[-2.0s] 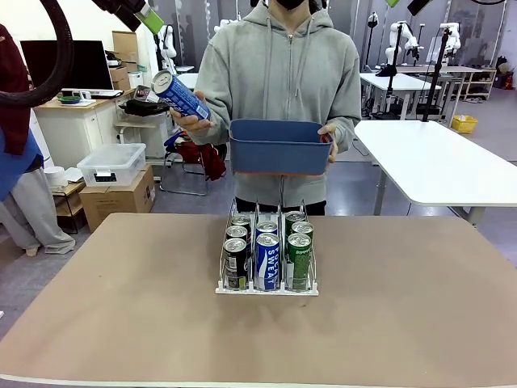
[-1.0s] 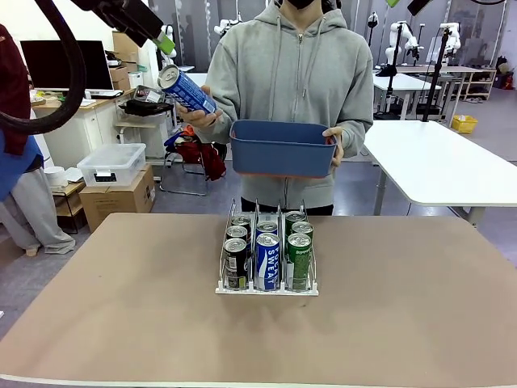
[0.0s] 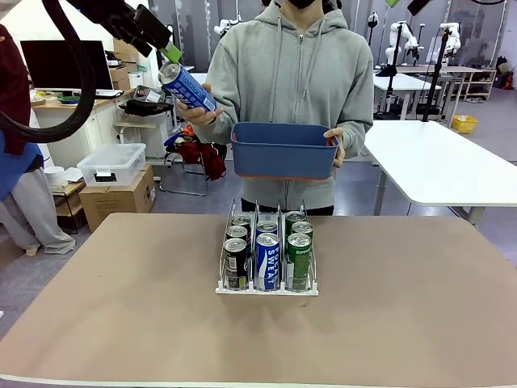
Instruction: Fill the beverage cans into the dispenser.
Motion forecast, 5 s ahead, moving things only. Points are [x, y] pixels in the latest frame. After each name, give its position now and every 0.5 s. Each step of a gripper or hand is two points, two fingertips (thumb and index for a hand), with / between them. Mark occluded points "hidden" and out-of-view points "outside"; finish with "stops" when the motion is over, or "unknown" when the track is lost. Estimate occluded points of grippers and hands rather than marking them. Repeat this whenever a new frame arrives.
hand on the left: [205, 84]/[179, 103] [206, 83]/[180, 103] [207, 83]/[180, 103] [207, 82]/[180, 102] [207, 82]/[180, 102] [205, 83]/[180, 103] [202, 83]/[177, 103] [199, 83]/[174, 103] [199, 84]/[174, 103] [208, 90]/[186, 137] [220, 118]/[217, 158]
hand on the right: [325, 135]/[337, 159] [325, 136]/[338, 160] [326, 136]/[338, 160] [326, 134]/[338, 158] [327, 134]/[339, 158] [326, 135]/[339, 159] [326, 134]/[338, 159] [325, 135]/[336, 159] [324, 134]/[335, 159] [321, 131]/[333, 155] [314, 131]/[326, 155]
robot's left gripper: [176, 58]/[149, 52] [186, 70]/[158, 62] [189, 80]/[161, 71] [196, 87]/[168, 79] [195, 88]/[174, 82] [188, 85]/[180, 83] [190, 86]/[172, 82] [184, 86]/[174, 83] [188, 87]/[170, 81] stops

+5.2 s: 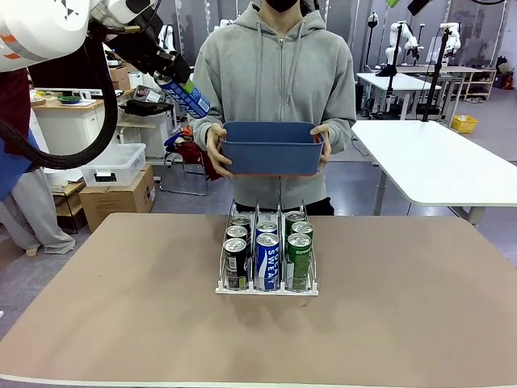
blue Pocari Sweat can: [183, 95] [186, 103] [207, 140] [215, 163] [218, 171] [227, 189] [244, 221] [260, 253] [261, 258] [262, 261] [262, 263]
blue plastic basket: [272, 148] [282, 142] [282, 141] [287, 140] [287, 140] stops
hand on the left: [225, 132]/[230, 163] [233, 121]/[234, 156] [238, 123]/[235, 154] [243, 123]/[241, 154] [244, 123]/[241, 154] [245, 123]/[242, 155] [246, 123]/[243, 153] stops
hand on the right: [311, 132]/[323, 156] [322, 125]/[334, 150] [322, 126]/[332, 150] [325, 125]/[335, 149] [325, 125]/[336, 149] [327, 126]/[337, 150] stops
robot's left gripper: [188, 88]/[170, 83] [190, 96]/[173, 90] [212, 133]/[195, 122] [224, 163]/[208, 149] [224, 165]/[208, 151] [241, 185]/[221, 176] [267, 223]/[246, 211] [271, 251]/[252, 237] [271, 258]/[254, 244] [267, 257]/[258, 250] [273, 259]/[254, 247]

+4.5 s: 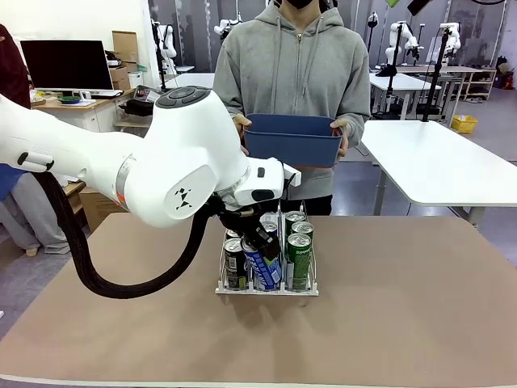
blue Pocari Sweat can: [262, 261] [262, 263] [262, 263] [263, 259] [266, 253] [268, 252] [269, 257] [268, 260] stops
blue Pocari Sweat can: [267, 262] [268, 261] [269, 259] [270, 254] [270, 247] hidden hidden hidden [268, 249] stops
blue Pocari Sweat can: [267, 249] [267, 248] [267, 247] [267, 244] hidden hidden hidden hidden [267, 238] stops
robot's left gripper: [267, 257]/[258, 250] [273, 259]/[254, 247] [270, 258]/[251, 246] [272, 258]/[253, 246] [275, 250]/[256, 240] [278, 245]/[259, 236] [281, 256]/[263, 247] [280, 256]/[258, 247] [284, 239]/[252, 226] [285, 233]/[252, 220] [284, 234]/[251, 222]

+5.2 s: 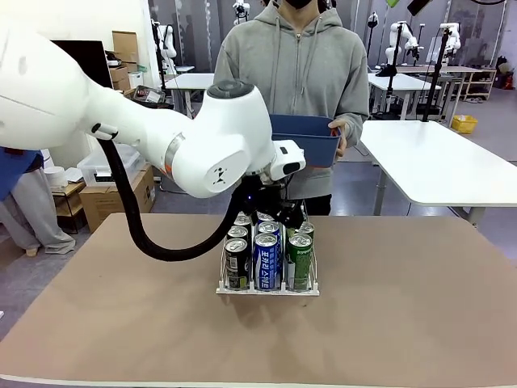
robot's left gripper: [289, 234]/[256, 222] [257, 186]/[226, 176] [194, 129]/[173, 121] [168, 64]/[149, 57] [169, 50]/[149, 43] stops

